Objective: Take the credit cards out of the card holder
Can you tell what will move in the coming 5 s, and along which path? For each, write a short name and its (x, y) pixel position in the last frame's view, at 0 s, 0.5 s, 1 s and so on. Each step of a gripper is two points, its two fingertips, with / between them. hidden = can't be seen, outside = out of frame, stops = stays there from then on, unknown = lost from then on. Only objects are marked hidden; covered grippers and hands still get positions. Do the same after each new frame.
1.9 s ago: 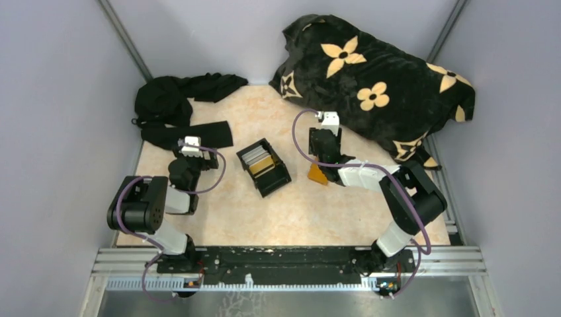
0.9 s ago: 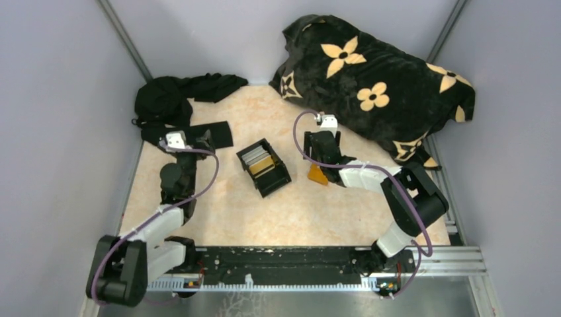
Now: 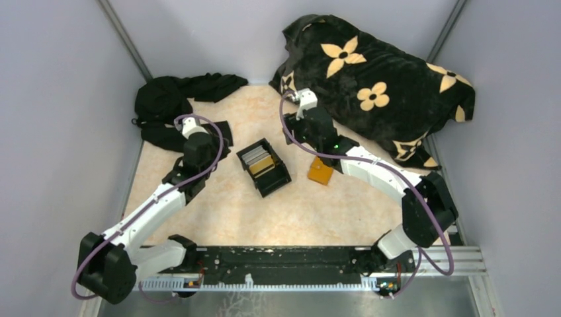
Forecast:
robot's left gripper: (227, 140)/(227, 140) (221, 155)/(237, 144) (224, 161)/(241, 150) (233, 155)/(250, 145) (240, 153)/(256, 143) (245, 148)/(261, 138) (250, 142)/(266, 132) (254, 136)/(269, 125) (254, 133)/(270, 122) (240, 129)/(259, 118) (226, 162)/(245, 152)
robot's right gripper: (283, 130)/(297, 124) (270, 150)/(275, 148) (266, 149)/(270, 146) (268, 150)/(272, 148) (273, 146)/(279, 143) (295, 153)/(298, 152) (296, 162)/(298, 161) (288, 165)/(291, 164) (286, 167)/(289, 166) (284, 163)/(291, 160) (273, 181)/(273, 181)

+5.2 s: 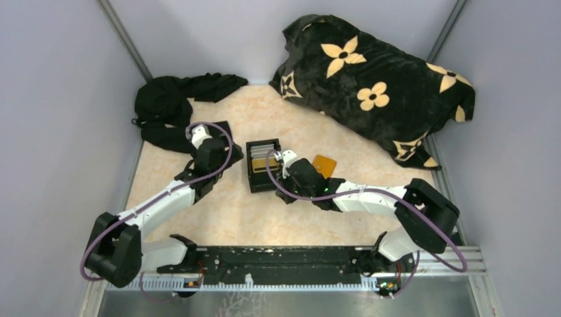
black card box: (265, 165) (265, 165) (265, 165) (264, 157) (264, 151) (263, 146) (263, 142) stops
orange card holder: (322, 170) (322, 170) (322, 170) (322, 170) (322, 170) (322, 170) (322, 170) (322, 170) (322, 170) (322, 170) (309, 180)
robot's left gripper: (220, 159)/(239, 148) (218, 160)/(236, 149) (217, 163)/(236, 151) (215, 162)/(234, 149) (215, 164)/(233, 151) (215, 165)/(233, 152) (230, 160)/(249, 152) (270, 162)/(288, 166) (286, 168)/(289, 169) (278, 164)/(295, 171) (273, 160)/(291, 166)
robot's right gripper: (276, 193)/(276, 193) (272, 202)/(272, 202) (265, 196)/(265, 196) (267, 186)/(267, 186) (264, 176)/(264, 176) (270, 169)/(270, 169) (284, 167)/(298, 161) (327, 164)/(338, 164) (332, 157)/(332, 157) (331, 153)/(336, 154) (319, 181)/(322, 182)

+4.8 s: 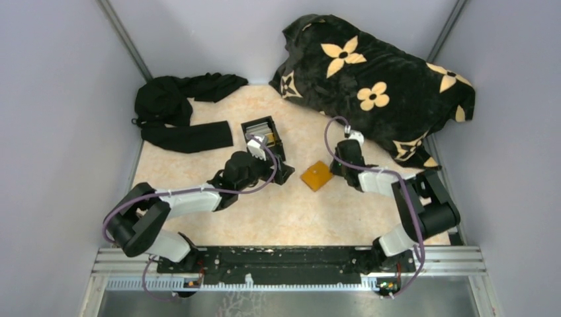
orange card holder: (317, 176) (299, 186) (294, 188) (293, 188) (293, 188) (293, 188) (297, 180) (303, 174) (303, 174) stops
robot's left gripper: (276, 162)/(294, 169) (270, 160)/(289, 164) (263, 167)/(283, 168) (253, 167)/(271, 163) (253, 168)/(272, 164) (253, 168)/(272, 164) (255, 169)/(274, 165) (257, 168)/(276, 165) (259, 168)/(278, 165) (259, 169)/(278, 167) (261, 171)/(280, 169)
robot's right gripper: (331, 166)/(334, 167) (316, 174)/(322, 175) (297, 171)/(308, 170) (288, 179)/(297, 176) (291, 181)/(296, 180) (294, 180)/(295, 180) (300, 171)/(301, 171) (308, 159)/(309, 159) (308, 161)/(309, 161) (297, 142)/(312, 139) (299, 143)/(315, 138)

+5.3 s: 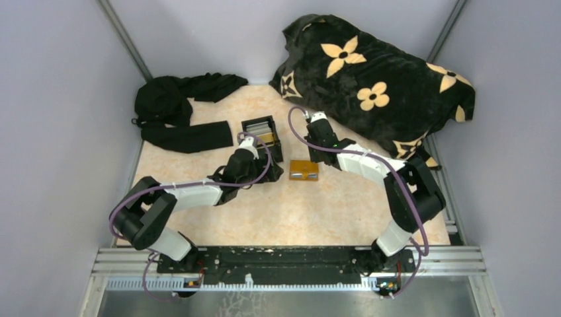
orange card holder: (304, 170) (304, 170) (294, 182) (288, 189) (288, 189) (288, 189) (288, 189) (290, 190) (296, 190) (302, 190) (308, 183)
robot's left gripper: (263, 171)/(282, 170) (264, 170)/(282, 169) (265, 169)/(283, 169) (256, 166)/(275, 164) (269, 170)/(269, 170) (280, 184)/(280, 184) (273, 181)/(273, 181) (281, 194)/(281, 194) (294, 184)/(294, 184) (300, 185)/(314, 192) (305, 170)/(322, 177)
robot's right gripper: (314, 154)/(314, 154) (310, 154)/(310, 154) (306, 184)/(306, 184) (286, 173)/(304, 167) (304, 161)/(304, 161) (316, 187)/(316, 187) (310, 183)/(310, 183) (308, 182)/(308, 182) (307, 182)/(307, 182) (318, 173)/(318, 173) (328, 174)/(328, 174)

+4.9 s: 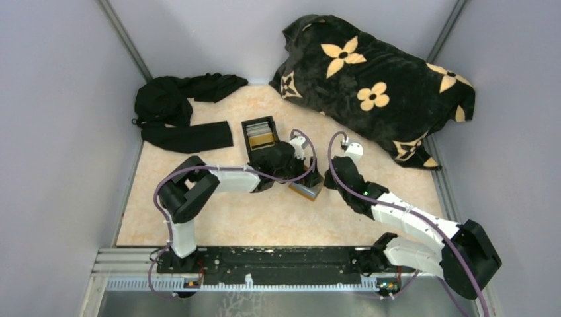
orange card holder: (308, 185) (310, 173) (309, 172) (314, 164) (316, 160) (320, 165) (311, 188) (309, 193) stops
robot's left gripper: (305, 172)/(322, 179) (304, 162)/(322, 168) (305, 162)/(322, 167) (305, 161)/(322, 167) (306, 162)/(322, 168) (299, 167)/(315, 173) (300, 160)/(316, 166) (302, 175)/(318, 182) (313, 185)/(313, 185) (314, 186)/(314, 186) (308, 185)/(313, 187)
robot's right gripper: (327, 173)/(327, 173) (329, 179)/(331, 179) (323, 168)/(330, 168) (322, 149)/(328, 148) (321, 142)/(321, 142) (336, 151)/(336, 151) (336, 181)/(336, 181) (334, 188)/(334, 188) (334, 188)/(335, 188) (334, 176)/(334, 176) (325, 188)/(325, 188)

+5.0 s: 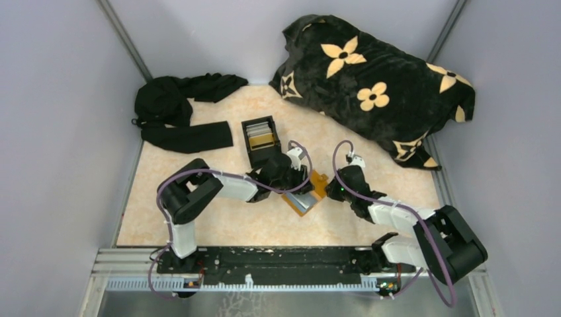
robot's left gripper: (309, 185)/(314, 187) (296, 185)/(303, 188) (289, 197)/(303, 203) (287, 200)/(298, 204) (292, 207)/(292, 207) (298, 208)/(298, 208) (300, 198)/(303, 199) (292, 181)/(309, 190) (299, 177)/(315, 186) stops
robot's right gripper: (326, 188)/(326, 188) (323, 185)/(323, 185) (320, 184)/(320, 184) (320, 184)/(320, 184) (320, 184)/(320, 184) (320, 184)/(320, 184) (321, 184)/(321, 184) (327, 188)/(328, 188) (323, 177)/(336, 179) (327, 186)/(338, 186) (327, 185)/(327, 185)

